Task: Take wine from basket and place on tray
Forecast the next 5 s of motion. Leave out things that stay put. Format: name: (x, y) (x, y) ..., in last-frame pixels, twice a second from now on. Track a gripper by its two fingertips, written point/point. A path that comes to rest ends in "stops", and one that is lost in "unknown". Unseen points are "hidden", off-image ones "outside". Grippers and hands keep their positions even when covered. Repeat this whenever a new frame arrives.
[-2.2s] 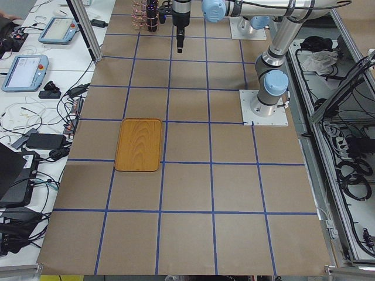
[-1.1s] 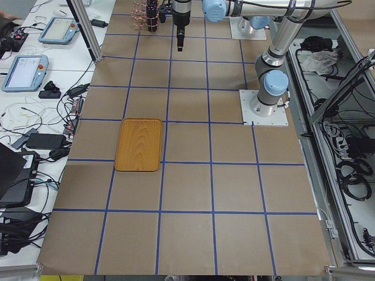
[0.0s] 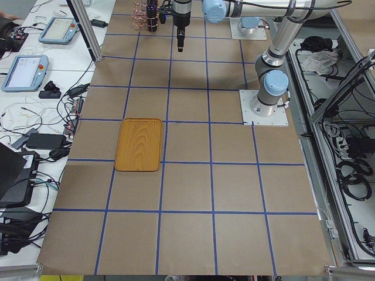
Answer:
dark wine bottle: (152, 11) (152, 11) (152, 11) hidden hidden hidden hidden (178, 24) (181, 35) (184, 45) (186, 53)
robot's right gripper: outside outside outside outside outside outside outside (178, 8)/(179, 5) (182, 32)/(183, 28) (185, 37)/(186, 34) (185, 40)/(187, 36)

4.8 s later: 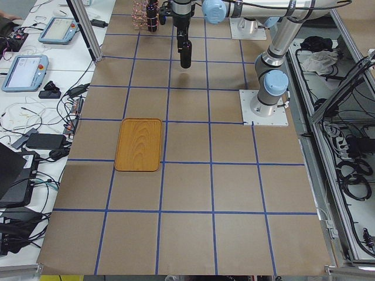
dark wine bottle: (186, 51) (186, 55) (186, 58) (186, 62) (186, 64) (186, 64) (186, 64) (186, 66) stops
robot's left gripper: (180, 52)/(181, 40) (180, 53)/(181, 41) (180, 53)/(181, 41) (180, 53)/(181, 41) (180, 53)/(180, 41) (179, 53)/(180, 41) (178, 54)/(178, 42) (177, 60)/(177, 47) (178, 63)/(178, 50) (179, 64)/(179, 51) (179, 57)/(179, 45)
robot's right gripper: (185, 38)/(186, 34) (186, 41)/(188, 38) (187, 44)/(189, 40) (186, 48)/(188, 45) (186, 49)/(188, 46) (186, 50)/(188, 46) (186, 50)/(188, 47) (186, 52)/(190, 47) (186, 49)/(192, 41) (181, 27)/(186, 19) outside

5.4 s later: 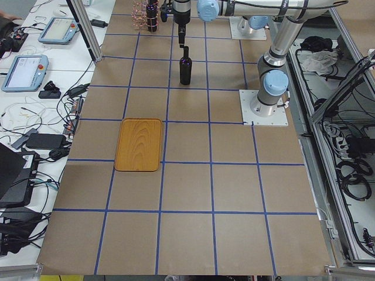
dark wine bottle: (186, 68) (186, 68) (185, 68) (185, 67) (184, 67) (173, 71) (155, 80) (146, 103) (136, 125) (134, 134) (135, 134)
robot's left gripper: (183, 47)/(183, 35) (184, 53)/(185, 42) (185, 58)/(186, 48) (185, 57)/(185, 50) (184, 56)/(184, 52) (172, 50)/(173, 47) (153, 67)/(155, 62) (141, 102)/(143, 97) (134, 121)/(136, 116) (133, 126)/(134, 120) (135, 126)/(136, 120)

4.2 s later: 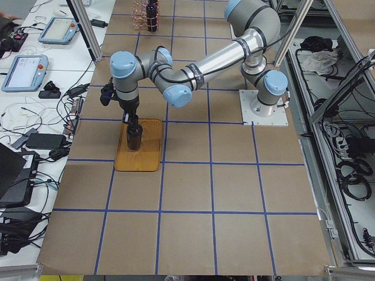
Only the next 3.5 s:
robot's left gripper: (132, 124)/(134, 118) (134, 126)/(135, 120) (134, 126)/(136, 120) (131, 125)/(135, 109) (137, 99)/(139, 83) (153, 65)/(154, 51) (167, 42)/(168, 30) (173, 40)/(174, 29)

